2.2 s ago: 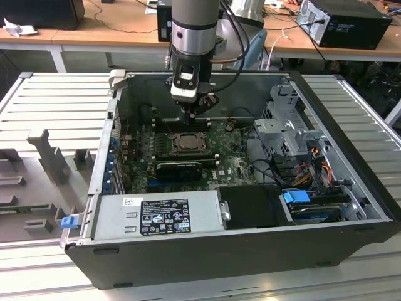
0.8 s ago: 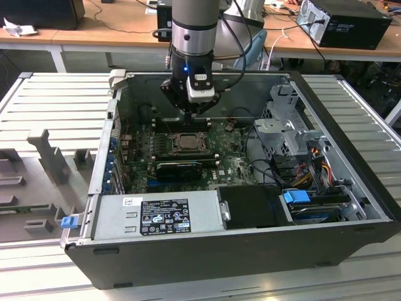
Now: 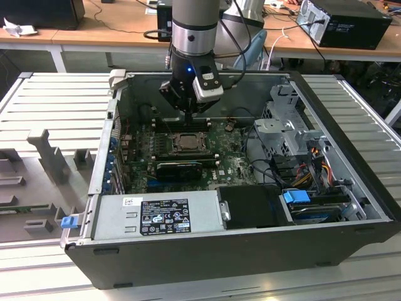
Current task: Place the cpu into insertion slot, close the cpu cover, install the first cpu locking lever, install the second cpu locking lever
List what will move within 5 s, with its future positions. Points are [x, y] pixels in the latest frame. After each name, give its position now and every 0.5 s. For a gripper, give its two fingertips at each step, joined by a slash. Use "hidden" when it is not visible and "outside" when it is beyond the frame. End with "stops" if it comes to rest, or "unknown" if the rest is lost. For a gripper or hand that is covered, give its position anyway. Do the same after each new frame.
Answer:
gripper: [189, 124]/[188, 124] [189, 125]/[188, 125] [189, 125]/[188, 125] [189, 125]/[188, 125] [189, 124]/[188, 124] [183, 124]/[183, 124] [176, 125]/[175, 125] [172, 125]/[172, 125] [166, 125]/[166, 125] [157, 125]/[157, 125] [157, 123]/[156, 123]

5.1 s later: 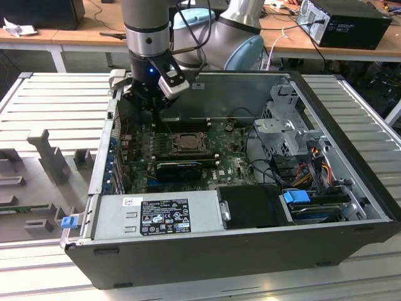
metal cpu locking lever: [167, 126] [168, 126] [169, 126] [170, 126] [171, 125] [172, 125] [180, 127] [185, 128] stops
gripper: [157, 123]/[156, 123] [157, 120]/[157, 120] [160, 120]/[160, 120] [164, 120]/[163, 120] [166, 120]/[165, 121] [167, 121]/[167, 121] [171, 121]/[170, 121] [173, 121]/[173, 121] [175, 121]/[175, 121] [177, 121]/[177, 121] [179, 121]/[179, 121]

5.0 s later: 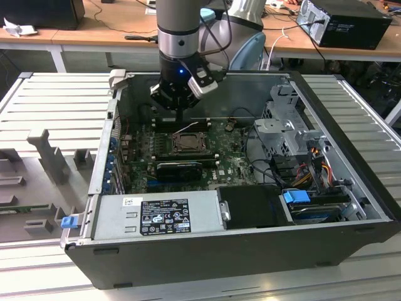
gripper: [179, 121]/[179, 121] [181, 121]/[181, 121] [184, 124]/[184, 124] [186, 124]/[186, 124] [188, 126]/[188, 126] [191, 127]/[190, 127] stops

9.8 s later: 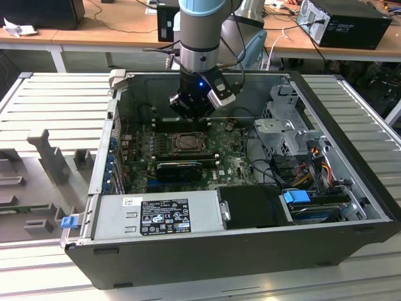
gripper: [195, 129]/[194, 129] [195, 129]/[194, 129] [195, 131]/[195, 131] [195, 133]/[195, 133] [196, 133]/[195, 133] [196, 134]/[196, 134] [196, 135]/[196, 135] stops

